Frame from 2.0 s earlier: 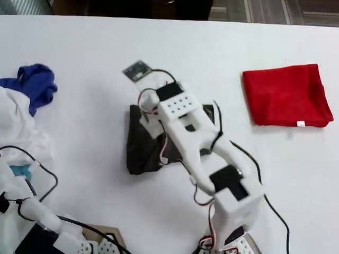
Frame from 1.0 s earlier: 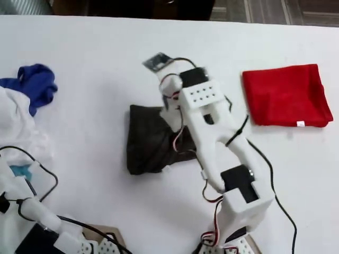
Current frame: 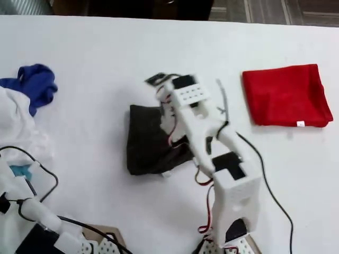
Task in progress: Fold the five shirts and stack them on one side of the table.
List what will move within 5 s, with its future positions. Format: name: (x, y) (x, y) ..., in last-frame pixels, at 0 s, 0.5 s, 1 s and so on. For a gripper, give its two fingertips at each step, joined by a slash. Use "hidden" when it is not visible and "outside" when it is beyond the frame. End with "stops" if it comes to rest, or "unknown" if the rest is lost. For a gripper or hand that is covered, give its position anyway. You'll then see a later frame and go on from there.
right gripper: (179, 142)/(185, 139) (192, 142)/(198, 139) (177, 143)/(183, 140) (186, 154)/(192, 151) (191, 162)/(198, 159) (190, 152)/(197, 149) (192, 146)/(200, 142) (199, 144)/(206, 141) (203, 138)/(211, 135) (205, 125)/(213, 123) (206, 113)/(214, 110)

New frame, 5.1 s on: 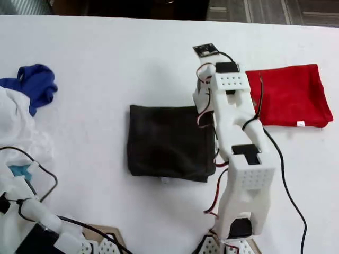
dark olive shirt: (171, 142) (174, 137) (175, 134) (175, 134) (175, 134) (175, 134) (175, 135) stops
left gripper: (8, 175)/(1, 177) (8, 175)/(1, 177) (9, 174)/(1, 177) (10, 173)/(1, 176) (90, 116)/(78, 116) (135, 106)/(125, 104) (138, 104)/(130, 103) (134, 91)/(125, 90) (133, 108)/(124, 108) (140, 135)/(132, 134) (149, 142)/(141, 141)
right gripper: (207, 110)/(215, 108) (209, 103)/(217, 101) (210, 95)/(217, 94) (209, 87)/(217, 85) (212, 126)/(221, 124) (218, 149)/(227, 147) (222, 143)/(230, 141) (229, 129)/(237, 128) (222, 103)/(230, 101) (209, 108)/(217, 106) (208, 113)/(216, 112)

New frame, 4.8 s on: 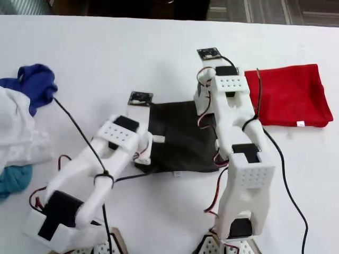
dark olive shirt: (177, 136) (177, 136) (177, 136) (177, 136) (177, 137) (177, 137) (177, 138) (185, 134) (228, 112) (260, 91) (272, 91)
left gripper: (146, 143)/(138, 142) (153, 141)/(146, 139) (152, 144)/(145, 142) (143, 136)/(135, 134) (79, 140)/(71, 140) (63, 145)/(55, 146) (65, 149)/(57, 150) (67, 151)/(58, 152) stops
right gripper: (208, 113)/(216, 112) (208, 113)/(216, 112) (210, 109)/(218, 108) (215, 110)/(224, 108) (214, 123)/(229, 121) (206, 128)/(224, 124) (200, 132)/(213, 129) (209, 128)/(215, 126) (250, 101)/(257, 98) (278, 85)/(285, 82) (292, 89)/(298, 86)

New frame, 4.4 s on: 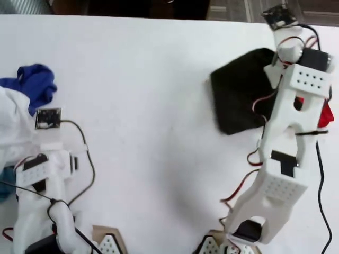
dark olive shirt: (257, 91) (269, 91) (281, 91) (287, 90) stops
left gripper: (67, 151)/(58, 152) (67, 151)/(58, 152) (67, 151)/(58, 152) (67, 151)/(58, 152) (67, 151)/(58, 152) (67, 151)/(58, 152) (65, 151)/(57, 152) (36, 142)/(22, 144) outside outside outside
right gripper: (275, 84)/(282, 81) (289, 88)/(295, 85) (302, 92)/(309, 89) (308, 91)/(319, 89) (304, 86)/(320, 87) (267, 99)/(282, 98) (218, 142)/(230, 137) (195, 169)/(205, 164) stops

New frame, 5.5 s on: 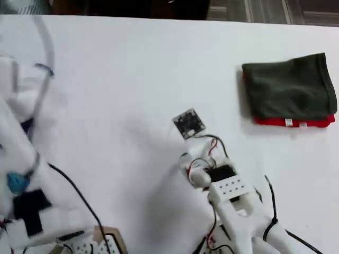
white shirt with black print: (16, 98) (82, 118) (136, 135) (143, 137) (148, 138) (148, 138) (148, 138) (152, 134) (170, 113) (175, 112) (176, 113)
left gripper: (13, 69)/(6, 69) (71, 88)/(56, 81) (115, 105)/(93, 92) (101, 113)/(78, 99) (75, 120)/(50, 107) outside outside outside (10, 164)/(0, 162) (40, 157)/(18, 148) (48, 155)/(24, 144)
right gripper: (195, 169)/(205, 164) (195, 169)/(205, 164) (197, 166)/(208, 161) (208, 153)/(222, 145) (209, 141)/(227, 133) (149, 149)/(165, 137) (94, 160)/(105, 146) (123, 130)/(129, 125) (188, 78)/(195, 76) (208, 74)/(223, 72) (202, 85)/(217, 82)

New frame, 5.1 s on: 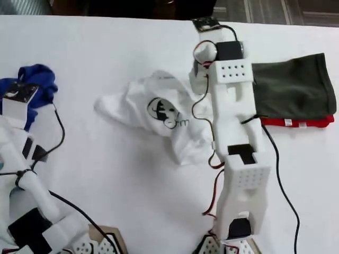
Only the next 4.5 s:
white shirt with black print: (176, 113) (176, 113) (176, 113) (166, 110) (151, 104) (135, 98) (147, 108) (151, 112) stops
left gripper: (49, 155)/(24, 144) (56, 153)/(33, 145) (37, 168)/(12, 162) (29, 174)/(3, 169) (27, 172)/(2, 167) (25, 170)/(1, 166) (81, 158)/(63, 141) (109, 151)/(95, 131) (120, 148)/(108, 131) (130, 146)/(120, 131)
right gripper: (200, 87)/(215, 85) (195, 97)/(210, 94) (147, 112)/(161, 106) (131, 106)/(143, 98) (137, 84)/(146, 78) (142, 62)/(149, 58) (180, 72)/(191, 68) (205, 75)/(219, 72) (222, 74)/(238, 73) (240, 74)/(257, 73)

